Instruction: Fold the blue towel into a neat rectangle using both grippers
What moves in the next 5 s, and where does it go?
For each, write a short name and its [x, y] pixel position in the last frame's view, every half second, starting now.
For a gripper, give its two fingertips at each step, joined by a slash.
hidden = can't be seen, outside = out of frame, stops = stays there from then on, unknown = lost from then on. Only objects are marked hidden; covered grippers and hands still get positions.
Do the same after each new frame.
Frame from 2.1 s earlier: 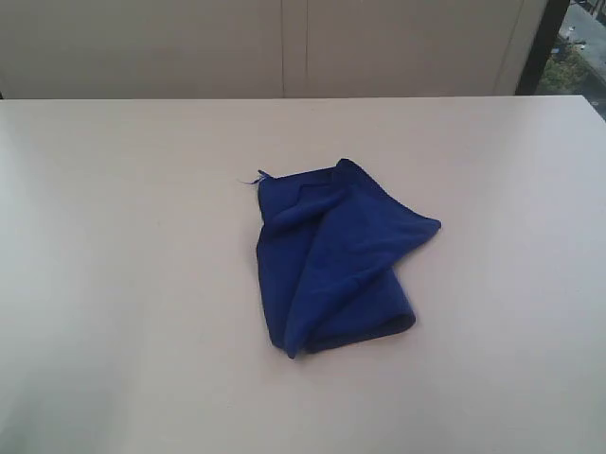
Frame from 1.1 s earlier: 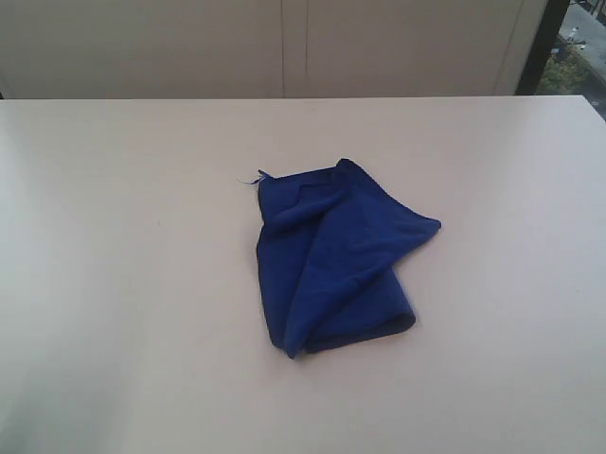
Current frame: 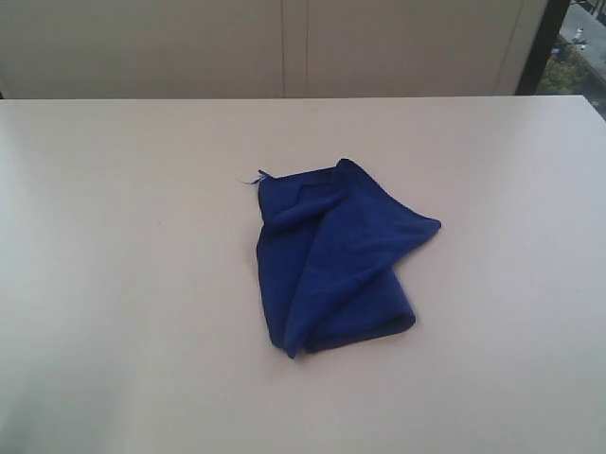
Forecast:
robot's right gripper: outside [492, 186]/[493, 186] [303, 162]/[304, 162] [300, 166]/[300, 166] [286, 162]/[313, 162] [301, 191]/[329, 184] [327, 185]/[327, 184] [353, 236]/[368, 221] [343, 189]/[368, 172] [335, 222]/[370, 201] [321, 183]/[362, 169]

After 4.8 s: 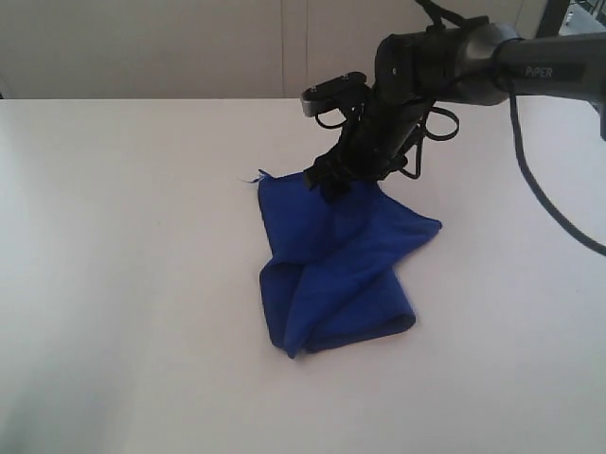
robot's right gripper: [324, 198]/[363, 181] [322, 170]/[369, 173] [308, 187]/[351, 207] [337, 200]/[367, 214] [333, 195]/[363, 213] [332, 190]/[357, 206] [337, 204]/[356, 216] [349, 212]/[349, 213] [349, 194]/[350, 194] [386, 164]/[387, 164] [402, 183]/[403, 183]

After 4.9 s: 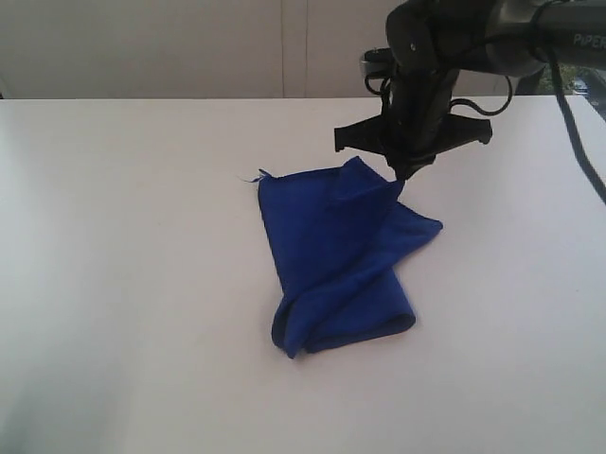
blue towel: [339, 253] [340, 253] [352, 249] stops
robot's left gripper: outside outside outside outside outside outside [31, 210]/[34, 209] [228, 167]/[231, 167] [254, 182]/[284, 180] [269, 177]/[298, 176] [284, 179]/[287, 178]
robot's right gripper: [400, 170]/[400, 170] [412, 186]/[413, 186] [430, 178]/[431, 178] [419, 178]/[420, 178] [413, 171]/[414, 171] [408, 172]/[408, 172] [393, 180]/[394, 180] [405, 179]/[406, 179] stops

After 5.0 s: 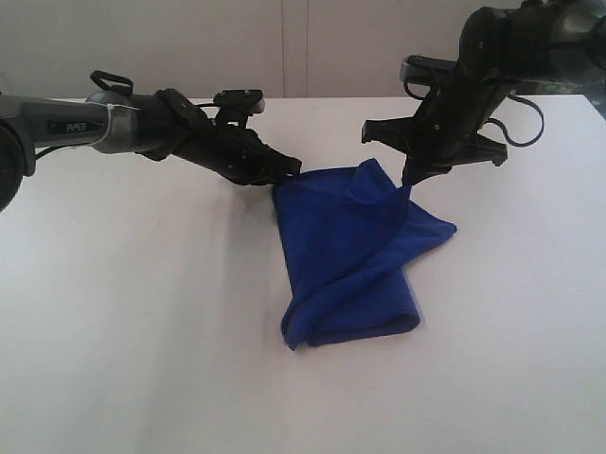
blue towel: [352, 249] [346, 245] [339, 208] [326, 249] [315, 295] [317, 348] [327, 339] [316, 310] [313, 298] [310, 285] [308, 286]
robot's left gripper: [284, 179]/[287, 178] [269, 157]/[272, 157] [218, 113]/[221, 114] [142, 72]/[146, 73] outside outside [99, 176]/[104, 176] [84, 165]/[88, 165] [90, 168]/[94, 167] [85, 164]/[89, 164] [82, 172]/[85, 171]
robot's right gripper: [405, 179]/[406, 179] [418, 157]/[419, 157] [474, 110]/[474, 110] [568, 65]/[569, 65] outside outside [580, 168]/[580, 168] [565, 164]/[565, 164] [552, 168]/[553, 168] [540, 169]/[541, 169] [531, 175]/[531, 175]

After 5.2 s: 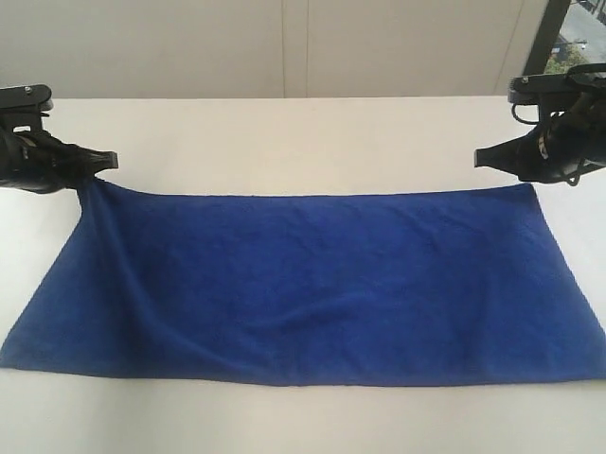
robot's left gripper: [73, 172]/[94, 168] [57, 169]/[102, 162] [69, 221]/[72, 220] [68, 265]/[71, 265] [62, 292]/[65, 292] [53, 300]/[56, 300] [49, 295]/[52, 296] [23, 249]/[27, 249] outside outside outside
robot's right gripper: [523, 172]/[530, 172] [546, 168]/[586, 168] [522, 199]/[522, 199] [508, 211]/[508, 211] [508, 211]/[508, 211] [508, 212]/[509, 212] [515, 197]/[515, 197] [558, 205]/[558, 205] [578, 240]/[578, 240] [573, 245]/[574, 245] [543, 260]/[577, 261]

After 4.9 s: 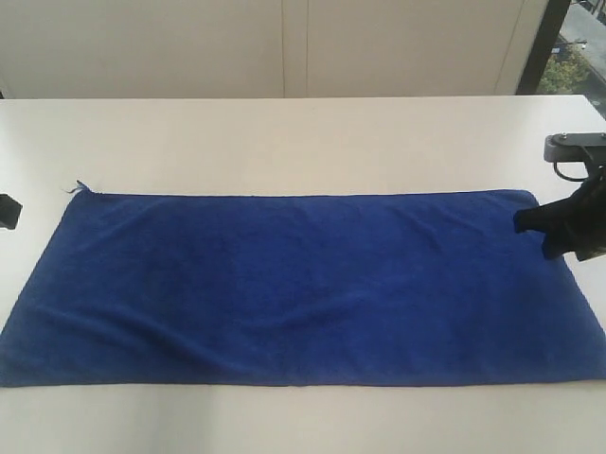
blue towel: [301, 290] [305, 290] [308, 290] [340, 289] [345, 285] [302, 278] [269, 270] [238, 278] [228, 288] [224, 291] [224, 291]
robot's right gripper: [545, 255]/[578, 256] [540, 266]/[574, 267] [556, 269]/[558, 269] outside outside [477, 133]/[479, 133] [353, 90]/[355, 90] [194, 126]/[196, 126] [110, 207]/[111, 207] [95, 238]/[103, 236] [115, 208]/[145, 197]

